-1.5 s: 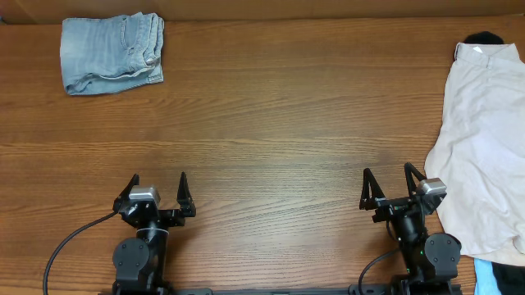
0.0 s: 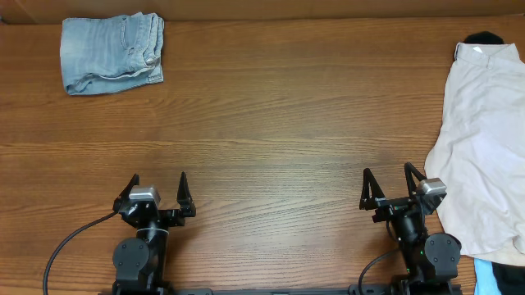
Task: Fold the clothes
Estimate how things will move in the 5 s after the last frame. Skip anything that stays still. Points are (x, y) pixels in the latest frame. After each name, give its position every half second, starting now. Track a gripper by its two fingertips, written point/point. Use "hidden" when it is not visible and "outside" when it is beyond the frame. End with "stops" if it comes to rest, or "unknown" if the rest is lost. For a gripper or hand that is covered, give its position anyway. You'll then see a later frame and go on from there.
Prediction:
robot's left gripper: (138, 176)/(182, 173) (138, 176)/(182, 173) (138, 176)/(182, 173) (138, 176)/(182, 173) (138, 176)/(182, 173) (137, 173)/(181, 171) (160, 169)/(202, 178) (149, 123)/(198, 135) (168, 31)/(214, 44) (181, 28)/(223, 38) (192, 40)/(228, 41)
robot's right gripper: (366, 169)/(405, 164) (366, 169)/(406, 164) (366, 169)/(406, 164) (366, 169)/(406, 164) (366, 169)/(406, 164) (366, 169)/(406, 164) (364, 170)/(403, 163) (386, 149)/(431, 139) (395, 62)/(445, 65) (473, 42)/(515, 67) outside

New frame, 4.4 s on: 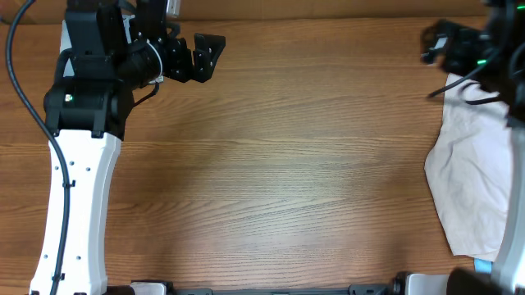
beige shorts: (491, 152) (491, 152) (491, 152) (491, 152) (491, 152) (472, 152) (448, 152) (425, 152) (349, 168) stops
robot's left gripper: (180, 29)/(222, 40) (189, 35)/(227, 38) (194, 43)/(230, 43) (195, 47)/(230, 46) (195, 47)/(230, 47) (195, 45)/(230, 44) (196, 45)/(229, 44) (151, 63)/(183, 55) (125, 73)/(161, 68) (221, 78)/(254, 96) (274, 116)/(299, 139)
robot's right gripper: (436, 36)/(482, 53) outside outside outside outside outside (511, 98)/(511, 98) (339, 96)/(339, 96) (243, 168)/(263, 163) (354, 101)/(385, 114) (407, 95)/(436, 113)

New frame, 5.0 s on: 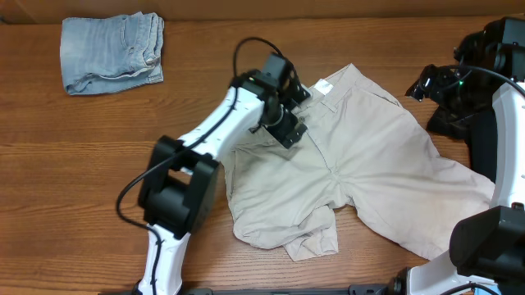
beige shorts: (349, 168) (337, 164) (288, 148) (274, 144) (274, 144) (274, 144) (275, 141) (282, 134) stops
robot's left gripper: (274, 116)/(299, 139) (253, 119)/(280, 140) (173, 121)/(208, 124) (168, 68)/(209, 66) (187, 48)/(230, 49) (189, 48)/(232, 50) (188, 48)/(232, 50) (186, 34)/(230, 37) (162, 36)/(210, 35) (139, 31)/(192, 29) (140, 33)/(192, 32)
robot's right gripper: (407, 95)/(436, 113) (401, 102)/(430, 119) (361, 128)/(389, 141) (325, 160)/(352, 167) (319, 184)/(344, 190) (360, 149)/(381, 161) (372, 109)/(388, 120) (374, 87)/(396, 99) (377, 77)/(405, 94) (326, 133)/(358, 141) (281, 189)/(303, 191)

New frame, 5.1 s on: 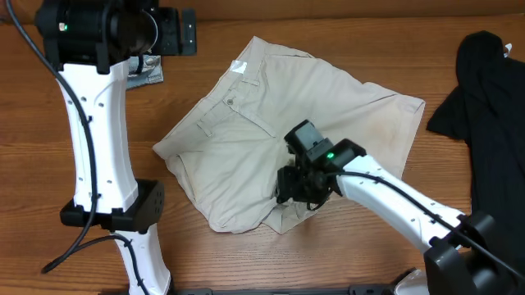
beige shorts: (282, 134) (282, 134) (282, 136) (282, 144) (282, 144) (282, 144) (283, 146) (296, 150) (304, 152) stops
robot's left gripper: (142, 35)/(193, 34) (149, 45)/(198, 44) (149, 43)/(198, 42) (147, 41)/(196, 40) (148, 35)/(197, 35) (155, 46)/(201, 46) (158, 53)/(203, 53) (159, 48)/(204, 48) (184, 59)/(223, 64) (235, 101)/(264, 113) (221, 113)/(251, 122)
robot's right gripper: (278, 193)/(299, 195) (276, 190)/(289, 192) (283, 222)/(283, 222) (265, 276)/(282, 272) (315, 196)/(339, 203) (319, 198)/(338, 203) (330, 202)/(330, 202) (386, 212)/(386, 212) (411, 170)/(437, 202) (405, 140)/(434, 167) (406, 139)/(434, 165)

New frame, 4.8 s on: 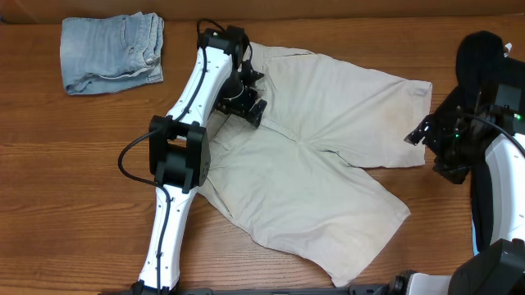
beige shorts: (304, 152) (297, 152) (297, 152) (297, 152) (297, 152) (297, 152) (295, 152) (294, 152) (283, 151) (263, 148) (255, 147)
robot's left gripper: (228, 113)/(257, 124) (190, 118)/(224, 118) (169, 129)/(203, 123) (231, 106)/(236, 107) (253, 109)/(253, 109) (236, 108)/(236, 108) (206, 112)/(206, 112) (239, 109)/(239, 109) (247, 115)/(247, 115) (208, 114)/(210, 113) (177, 72)/(215, 64)
robot's right gripper: (405, 140)/(434, 166) (401, 133)/(429, 157) (378, 126)/(407, 145) (375, 132)/(404, 151) (375, 136)/(405, 155) (376, 136)/(405, 155) (376, 133)/(406, 152) (376, 134)/(406, 152) (377, 134)/(407, 153) (370, 129)/(399, 146) (384, 112)/(420, 132)

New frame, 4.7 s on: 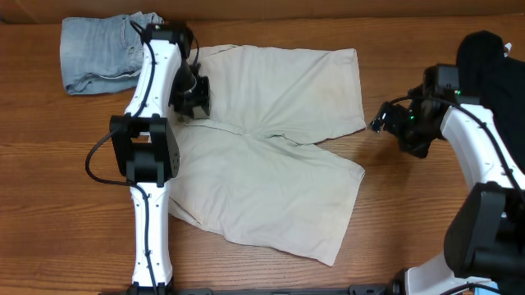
beige shorts: (255, 147) (255, 147) (255, 147) (255, 147) (255, 147) (256, 147) (256, 142) (255, 133) (255, 124) (257, 114) (258, 126)
robot's left gripper: (194, 114)/(209, 111) (168, 50)/(212, 43) (117, 160)/(165, 137) (127, 212)/(154, 178) (142, 212)/(162, 183) (144, 188)/(149, 180) (146, 186)/(149, 180) (147, 184)/(149, 181) (154, 179)/(155, 177) (132, 134)/(134, 132) (123, 152)/(125, 151)
robot's right gripper: (369, 127)/(399, 145) (393, 134)/(432, 155) (383, 185)/(422, 208) (363, 197)/(396, 220) (352, 202)/(385, 221) (336, 222)/(362, 235) (312, 247)/(337, 256) (317, 256)/(334, 262) (332, 229)/(333, 230) (379, 143)/(380, 144) (387, 155)/(388, 155)

